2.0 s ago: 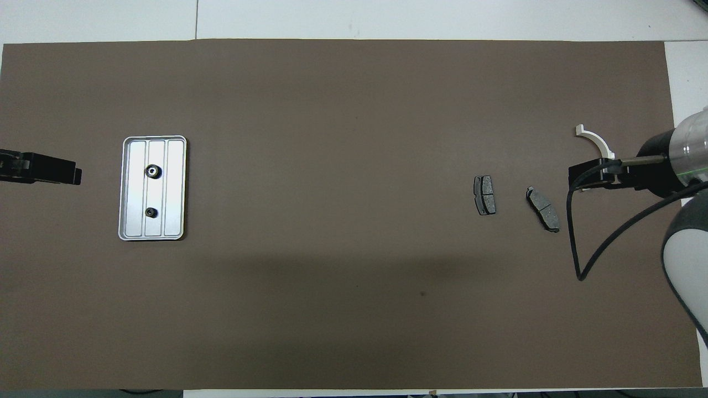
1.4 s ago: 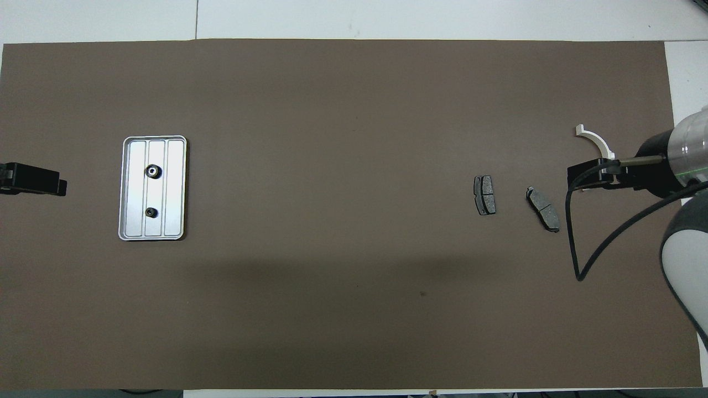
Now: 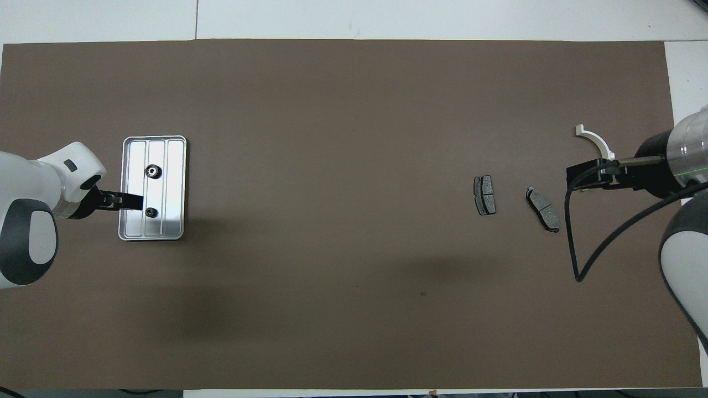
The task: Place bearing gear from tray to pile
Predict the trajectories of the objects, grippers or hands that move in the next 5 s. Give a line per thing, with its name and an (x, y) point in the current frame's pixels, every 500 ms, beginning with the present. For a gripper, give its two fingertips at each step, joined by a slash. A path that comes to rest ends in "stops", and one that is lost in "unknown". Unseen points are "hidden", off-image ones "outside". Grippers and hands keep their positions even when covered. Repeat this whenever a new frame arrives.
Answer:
small black bearing gear: (152, 212) (152, 212) hidden hidden hidden (152, 212) (144, 189) (223, 171) hidden hidden hidden
robot's left gripper: (136, 203)/(94, 201) (151, 206)/(113, 205) (165, 215)/(129, 213) (166, 215)/(130, 213) (167, 213)/(131, 212) (158, 212)/(143, 211) (145, 196)/(134, 196) (249, 183)/(237, 184) (335, 204)/(325, 205) stops
robot's right gripper: (633, 182)/(572, 183) (632, 183)/(571, 184) (590, 169)/(538, 169) (555, 155)/(512, 155) stops

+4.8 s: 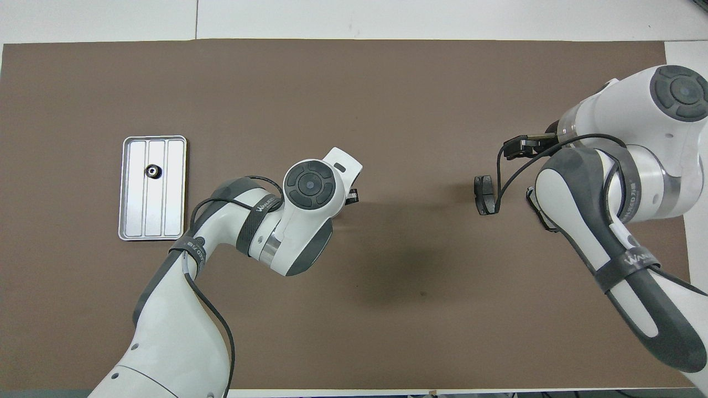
larger black bearing gear with silver centre: (154, 171) (154, 171) hidden hidden (154, 171) hidden hidden (154, 171) (139, 162) (118, 149) (248, 158)
robot's left gripper: (333, 201)/(323, 203) (337, 197)/(307, 203) (220, 166)/(175, 170) (143, 152)/(99, 154) (150, 156)/(110, 157) (158, 172)/(119, 172) (165, 176)/(130, 175) (163, 174)/(137, 174) (158, 174)/(144, 173) (122, 158)/(106, 157) (234, 161)/(217, 164)
robot's right gripper: (553, 156)/(510, 155) (539, 158)/(496, 156) (457, 180)/(415, 169) (379, 198)/(340, 182) (350, 200)/(315, 185) (345, 206)/(311, 192) (346, 208)/(315, 196) (340, 205)/(318, 196) (333, 201)/(324, 198) (424, 152)/(414, 150) (534, 119)/(523, 120)

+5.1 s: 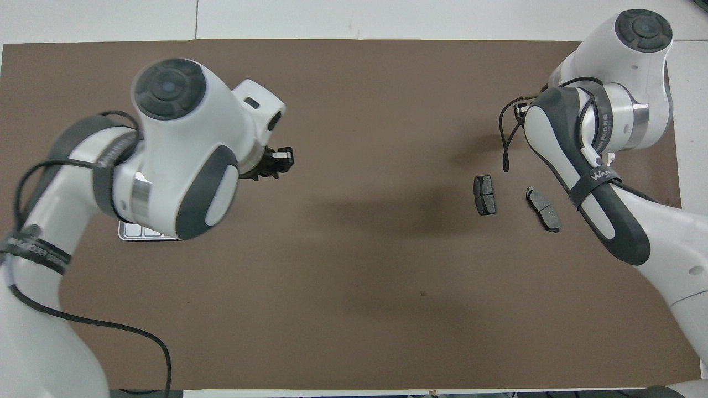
larger black bearing gear with silver centre: (282, 161) hidden hidden hidden hidden hidden hidden (325, 200) hidden hidden hidden
robot's left gripper: (273, 171)/(256, 174) (333, 203)/(318, 206) (332, 205)/(318, 208) (332, 204)/(318, 207) (334, 201)/(321, 204) (332, 201)/(318, 204) (335, 185)/(298, 194) (192, 100)/(142, 112) (48, 83)/outside (56, 162)/outside (53, 145)/outside
robot's right gripper: (535, 123)/(525, 124) (520, 128)/(511, 129) (525, 128)/(506, 130) (531, 124)/(492, 130) (503, 138)/(458, 140) (489, 145)/(444, 144) (482, 149)/(437, 144) (399, 185)/(359, 170) (343, 205)/(309, 187) (333, 208)/(300, 191) (341, 207)/(309, 191)

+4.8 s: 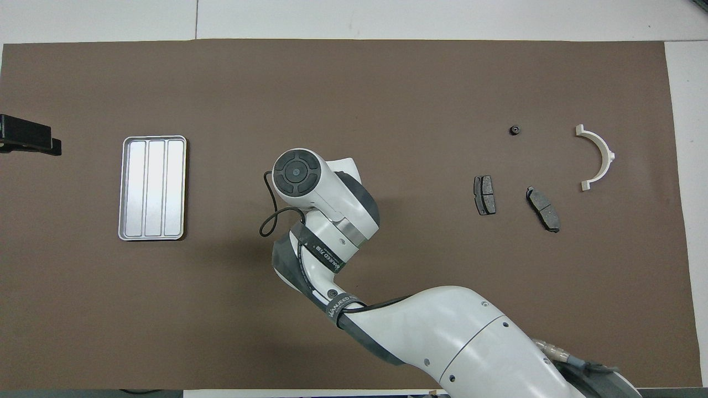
robot's left gripper: (53, 147)/outside (60, 149)/outside (76, 155)/(13, 159) (86, 143)/(25, 146) (87, 133)/(27, 135) (86, 131)/(25, 134) (85, 132)/(25, 135) (89, 132)/(30, 136) (86, 139)/(27, 142) (87, 147)/(28, 149) (87, 158)/(27, 160)
robot's right gripper: (340, 207)/(308, 190) (337, 204)/(314, 192) (333, 199)/(321, 192) (407, 157)/(392, 153) (489, 126)/(473, 126) (479, 134)/(465, 135) (485, 133)/(461, 134) (499, 126)/(460, 127) (518, 121)/(478, 120) (571, 129)/(523, 129) (642, 166)/(578, 166)

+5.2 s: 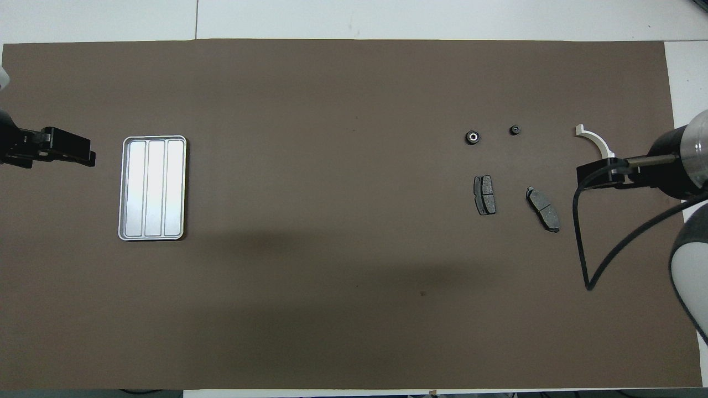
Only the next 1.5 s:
robot's right gripper: (651, 182)/(585, 185) (640, 203)/(576, 206) (642, 202)/(578, 205) (644, 195)/(580, 197)

